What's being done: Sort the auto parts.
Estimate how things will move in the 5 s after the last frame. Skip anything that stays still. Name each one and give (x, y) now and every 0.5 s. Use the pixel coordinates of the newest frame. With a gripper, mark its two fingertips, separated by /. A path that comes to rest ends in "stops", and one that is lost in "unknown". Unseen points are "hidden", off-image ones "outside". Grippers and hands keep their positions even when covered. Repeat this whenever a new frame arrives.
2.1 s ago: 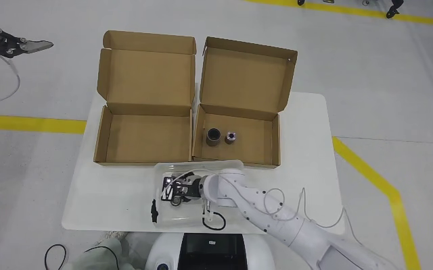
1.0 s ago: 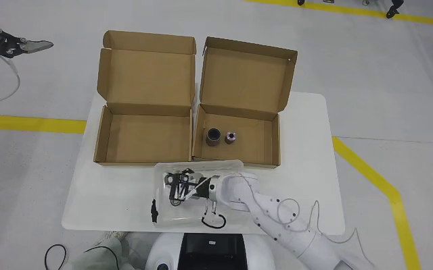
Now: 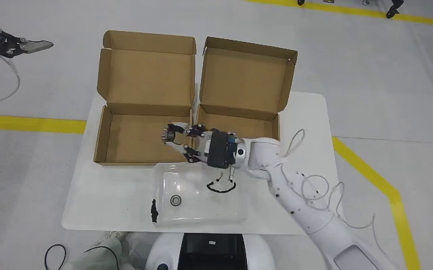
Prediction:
metal roller bearing: (168, 134) (156, 110) (157, 86) (157, 88) (159, 109) (160, 130) (156, 139) (163, 142) (166, 142) stops
robot's right gripper: (165, 142)/(166, 138) (154, 121)/(155, 114) (155, 99)/(156, 92) (154, 99)/(156, 93) (156, 119)/(158, 114) (157, 135)/(158, 131) (151, 144)/(152, 141) (154, 145)/(155, 142) (158, 145)/(159, 142) (151, 148)/(157, 129) (136, 152)/(139, 129)

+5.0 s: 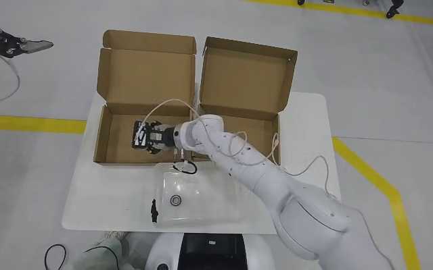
metal roller bearing: (176, 200) (176, 200) (176, 200) (176, 200) (176, 200) (176, 200) (176, 200) (176, 197) (175, 190) (173, 178) (165, 156)
robot's right gripper: (136, 152)/(139, 129) (160, 168)/(165, 137) (186, 194)/(191, 161) (188, 211)/(191, 180) (182, 219)/(181, 192) (179, 216)/(178, 191) (176, 214)/(175, 191) (175, 211)/(174, 193) (174, 197)/(174, 192) (169, 187)/(170, 181) (165, 166)/(166, 159)

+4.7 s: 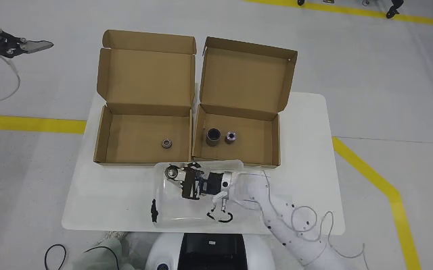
metal roller bearing: (171, 173) (162, 144) (154, 119) (151, 111) (153, 116) (156, 123) (158, 130) hidden hidden hidden hidden
robot's right gripper: (168, 180)/(169, 174) (162, 154)/(163, 146) (148, 129)/(150, 119) (148, 123)/(149, 113) (147, 128)/(148, 118) (156, 130)/(157, 123) (156, 136)/(157, 130) (159, 141)/(160, 136) (162, 144)/(166, 134) (152, 149)/(163, 119) (144, 149)/(153, 114)

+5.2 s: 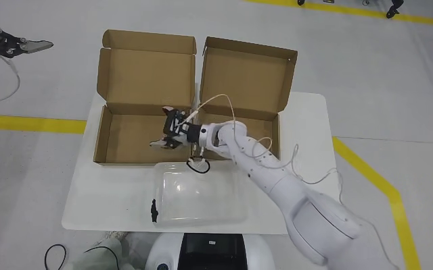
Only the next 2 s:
robot's right gripper: (152, 148)/(164, 111) (182, 154)/(199, 115) (220, 163)/(246, 127) (245, 172)/(280, 142) (262, 181)/(307, 156)

